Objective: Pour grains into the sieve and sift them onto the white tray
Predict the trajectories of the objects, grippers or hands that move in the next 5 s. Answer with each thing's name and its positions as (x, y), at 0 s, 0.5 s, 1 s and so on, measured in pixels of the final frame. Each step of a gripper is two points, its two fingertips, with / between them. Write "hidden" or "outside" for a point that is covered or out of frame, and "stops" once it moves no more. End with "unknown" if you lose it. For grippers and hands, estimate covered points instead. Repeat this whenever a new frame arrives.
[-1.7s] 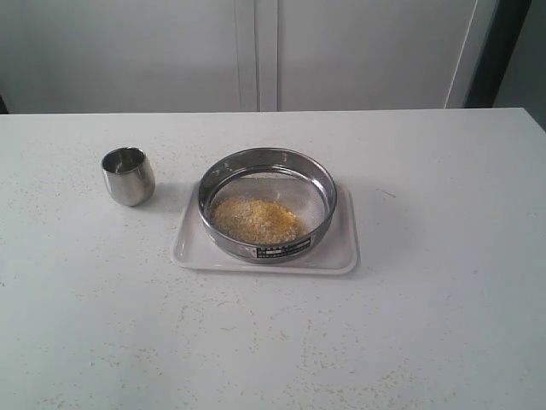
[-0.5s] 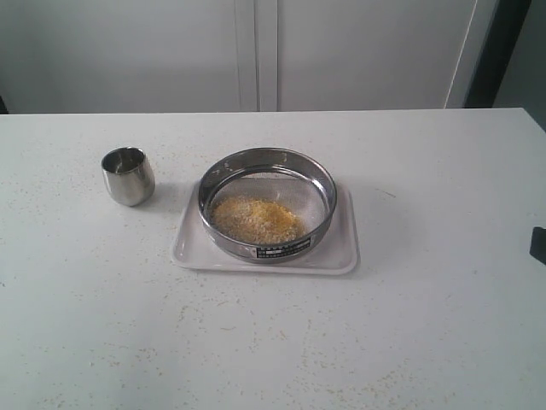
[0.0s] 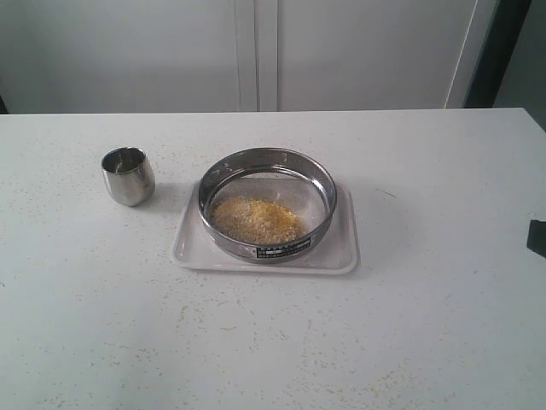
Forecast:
robot's right gripper: outside (524, 215)/(524, 215) (482, 205)/(482, 205) (422, 197)/(422, 197) (361, 197)/(361, 197) (338, 192)/(338, 192) (345, 184)/(345, 184) (330, 197)/(345, 197) (322, 219)/(338, 219) (318, 212)/(334, 212) (320, 215)/(333, 215)

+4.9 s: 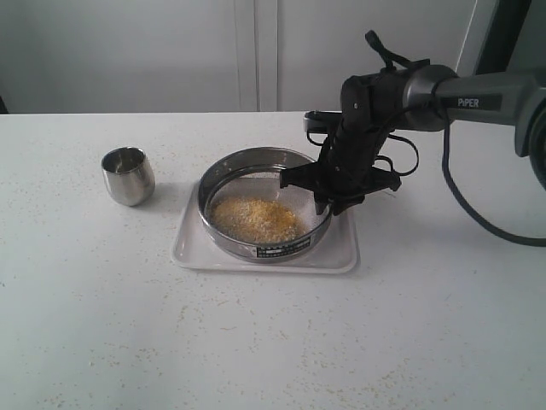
round metal sieve: (266, 204) (266, 194) (266, 185) (268, 185) (282, 190) (272, 190) (252, 197) (261, 212) (280, 202) (288, 200) (292, 199)
robot's right gripper: (318, 214)/(335, 215) (327, 217)/(330, 217) (338, 182)/(342, 182) (322, 191)/(325, 191) (346, 201)/(349, 202) (319, 204)/(322, 205) (320, 213)/(323, 213) (333, 223)/(336, 224) (349, 215)/(352, 216) (351, 214)/(355, 215) (355, 215)/(358, 215)

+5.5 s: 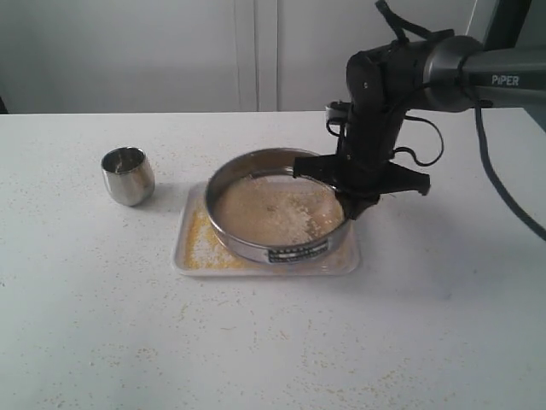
round metal sieve: (279, 207) (260, 197) (271, 203) (286, 192) (284, 184) (268, 184) (288, 183) (271, 202) (262, 199) (289, 197) (291, 192)
robot's right gripper: (350, 216)/(353, 217) (327, 215)/(330, 215) (353, 214)/(356, 215) (342, 212)/(345, 213) (331, 206)/(334, 207) (335, 203)/(338, 204) (349, 209)/(352, 210) (346, 220)/(350, 221) (351, 218)/(354, 219) (351, 220)/(354, 222) (332, 217)/(335, 218)

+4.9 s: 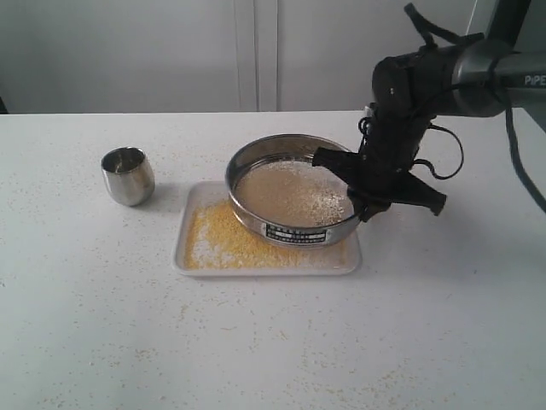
round metal sieve: (294, 191) (278, 192) (264, 195) (249, 198) (258, 207) (269, 215) (292, 217) (343, 236) (393, 255) (398, 303) (336, 317)
robot's right gripper: (353, 219)/(356, 220) (340, 214)/(343, 215) (323, 208)/(326, 209) (319, 221)/(322, 222) (325, 227)/(328, 228) (335, 231)/(338, 232) (365, 234)/(369, 235) (423, 248)/(427, 249) (472, 277)/(476, 279) (479, 321)/(484, 322) (419, 325)/(423, 326)

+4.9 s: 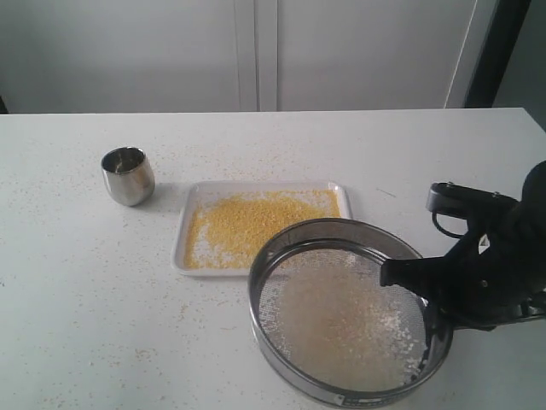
round metal sieve: (351, 313) (276, 330) (251, 333) (258, 336) stops
robot's right gripper: (432, 325)/(436, 326) (358, 343)/(362, 344) (333, 347)/(336, 348) (344, 341)/(348, 341) (342, 338)/(346, 338) (334, 338)/(351, 339) (323, 338)/(365, 342) (324, 280)/(369, 288) (368, 245)/(369, 245) (459, 244)/(459, 244) (542, 229)/(542, 229)

